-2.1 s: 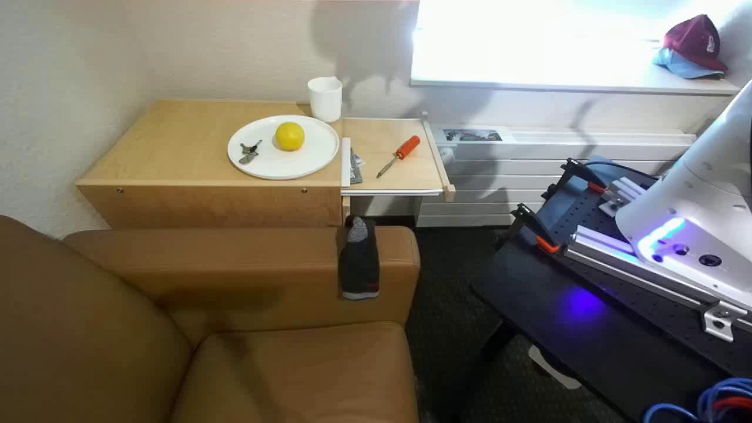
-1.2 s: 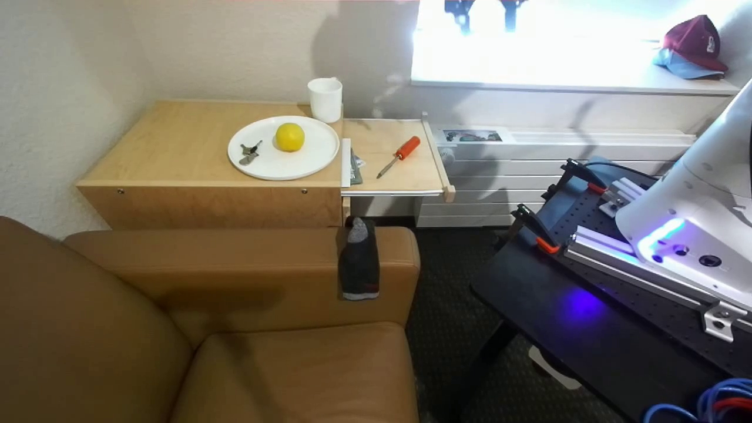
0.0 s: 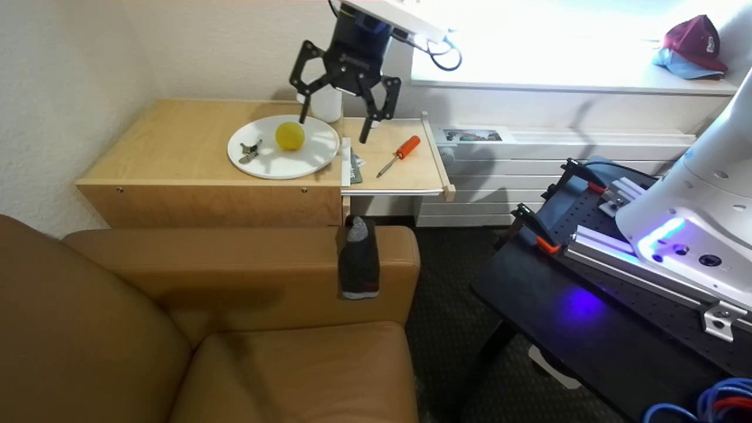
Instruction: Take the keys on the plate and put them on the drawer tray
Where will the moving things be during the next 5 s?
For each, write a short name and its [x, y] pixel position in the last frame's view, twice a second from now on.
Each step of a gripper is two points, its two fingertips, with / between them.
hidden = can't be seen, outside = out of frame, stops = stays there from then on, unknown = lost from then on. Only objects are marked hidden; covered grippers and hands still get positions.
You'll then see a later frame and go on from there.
gripper: [363, 140]/[309, 124] [301, 113]/[245, 91] [296, 109]/[246, 86] [254, 99]/[217, 68] [259, 114]/[227, 86] [275, 157]/[253, 132] [256, 159]/[242, 133] [252, 159]/[240, 133] [257, 164]/[248, 139] [255, 165]/[250, 142] [255, 157]/[254, 147]

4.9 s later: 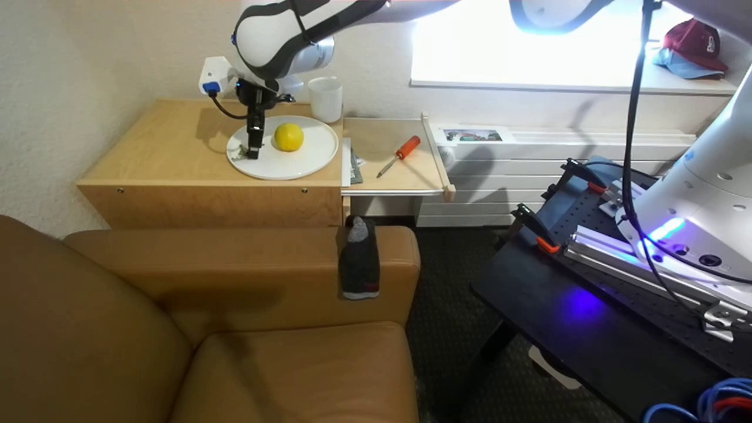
bunch of metal keys: [246, 152] [246, 152] [241, 149] [230, 120] [247, 53] [309, 67] [371, 82] [428, 96] [423, 114] [416, 128] [407, 127]
gripper: [254, 158]/[253, 147] [253, 150]/[253, 149] [248, 147]/[248, 147] [235, 110]/[235, 109] [252, 43]/[252, 43] [307, 22]/[307, 22] [377, 34]/[376, 34] [438, 87]/[438, 86] [442, 118]/[442, 118] [422, 125]/[423, 124] [412, 122]/[414, 119]

